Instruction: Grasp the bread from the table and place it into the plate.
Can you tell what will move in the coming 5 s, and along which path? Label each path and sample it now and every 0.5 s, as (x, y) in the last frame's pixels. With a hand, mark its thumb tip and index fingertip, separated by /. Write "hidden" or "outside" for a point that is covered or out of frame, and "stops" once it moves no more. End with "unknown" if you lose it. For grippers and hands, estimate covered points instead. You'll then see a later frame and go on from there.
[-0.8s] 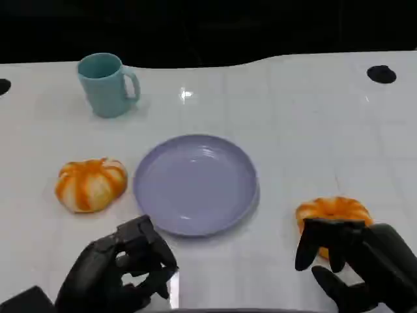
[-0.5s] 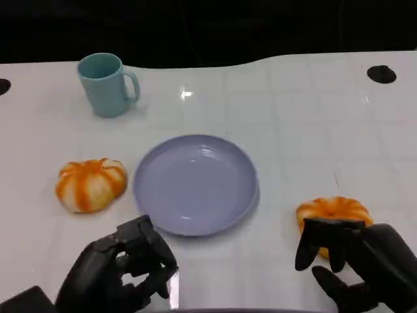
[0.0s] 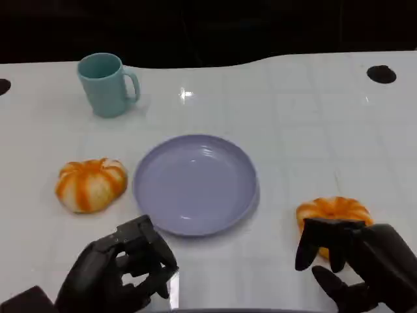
orange striped bread roll: (334, 228) (334, 228) (334, 228) (334, 228) (334, 228) (330, 224) (325, 214) (307, 188) (258, 174) (210, 160) (207, 174)
hand on the left: (174, 269)/(175, 266) (172, 270)/(173, 267) (170, 271)/(171, 268) (170, 271)/(171, 268) (173, 270)/(174, 267) (175, 268)/(175, 265) (178, 268)/(178, 265) (183, 272)/(183, 269) (185, 274)/(185, 271) (188, 276)/(187, 273) (189, 275)/(188, 272)
hand on the right: (314, 269)/(300, 268) (325, 263)/(302, 235) (337, 258)/(304, 202) (339, 269)/(308, 189) (339, 270)/(308, 200) (330, 259)/(307, 207) (321, 244)/(305, 208) (305, 219)/(289, 184) (258, 203)/(241, 170) (211, 188)/(193, 155) (217, 197)/(193, 151)

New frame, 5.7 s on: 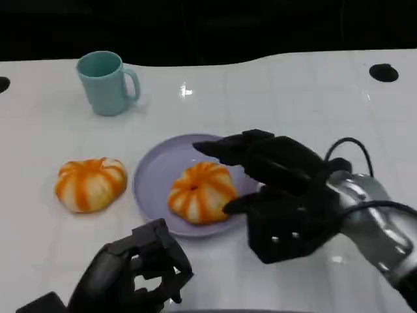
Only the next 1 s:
hand on the right: (224, 209)/(194, 145) (266, 241)/(239, 185) (295, 259)/(278, 235)

